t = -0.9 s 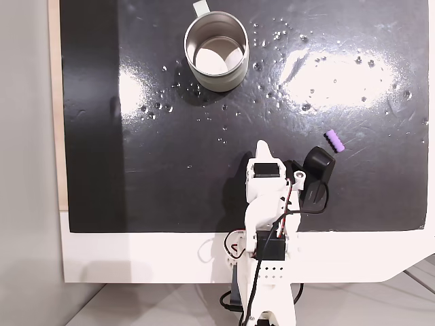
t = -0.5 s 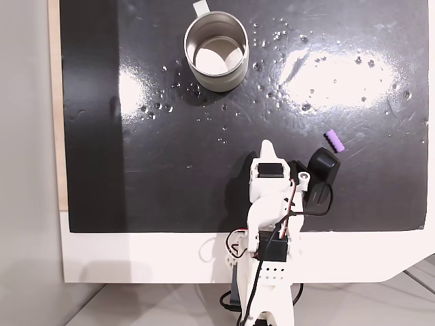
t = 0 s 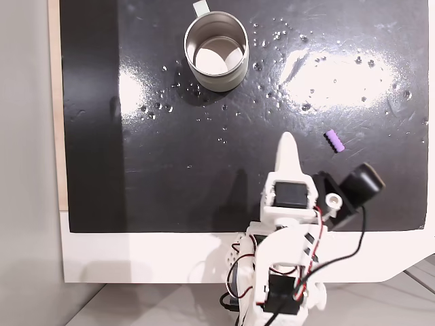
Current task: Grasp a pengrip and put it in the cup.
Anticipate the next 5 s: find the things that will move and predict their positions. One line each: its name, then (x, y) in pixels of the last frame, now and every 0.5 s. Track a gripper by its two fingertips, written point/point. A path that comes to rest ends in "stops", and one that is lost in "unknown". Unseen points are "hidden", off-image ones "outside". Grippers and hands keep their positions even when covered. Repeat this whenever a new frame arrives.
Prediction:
purple pen grip: (335, 141) (335, 141) (335, 141) (335, 141) (335, 141) (335, 141) (335, 140) (334, 140) (334, 141) (313, 108) (259, 53)
gripper: (290, 137)/(290, 137) (373, 125)/(373, 125) (384, 132)/(384, 132) (373, 135)/(373, 135) (369, 136)/(369, 136) (342, 149)/(342, 149) (339, 152)/(355, 124) (327, 154)/(340, 130) (327, 153)/(327, 152) (322, 113)/(322, 113) (253, 57)/(253, 57)

